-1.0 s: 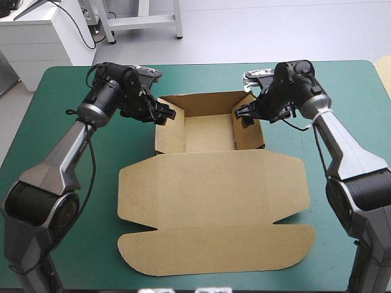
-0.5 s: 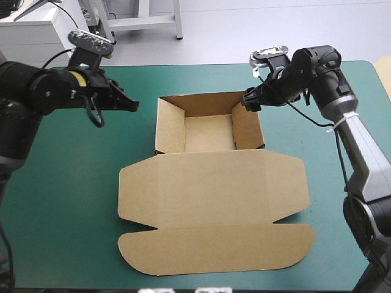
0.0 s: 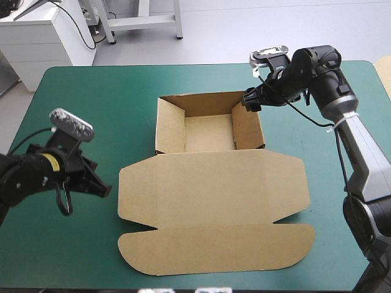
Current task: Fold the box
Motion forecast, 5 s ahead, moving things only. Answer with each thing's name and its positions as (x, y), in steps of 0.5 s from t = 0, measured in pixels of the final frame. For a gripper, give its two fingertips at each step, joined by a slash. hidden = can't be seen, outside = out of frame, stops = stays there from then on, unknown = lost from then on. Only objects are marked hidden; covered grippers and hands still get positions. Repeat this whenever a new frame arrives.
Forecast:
brown cardboard box: (214, 186) (214, 186) (225, 190) (255, 184) (313, 162) (332, 161) (335, 160) stops
left gripper: (110, 191)/(96, 165) (108, 259)/(100, 232) (105, 262)/(98, 233) (104, 263)/(98, 232) (105, 261)/(98, 229) (106, 257)/(99, 225) (106, 256)/(100, 223) (106, 256)/(100, 223) (108, 255)/(101, 222) (114, 256)/(107, 226) (116, 259)/(109, 229)
right gripper: (241, 101)/(247, 108) (237, 107)/(244, 116) (234, 113)/(247, 121) (264, 112)/(281, 121) (346, 97)/(364, 110) (373, 97)/(386, 112) (378, 86)/(390, 100) (365, 66)/(378, 79) (302, 97)/(315, 105) (294, 146)/(298, 138) (299, 188)/(308, 169)

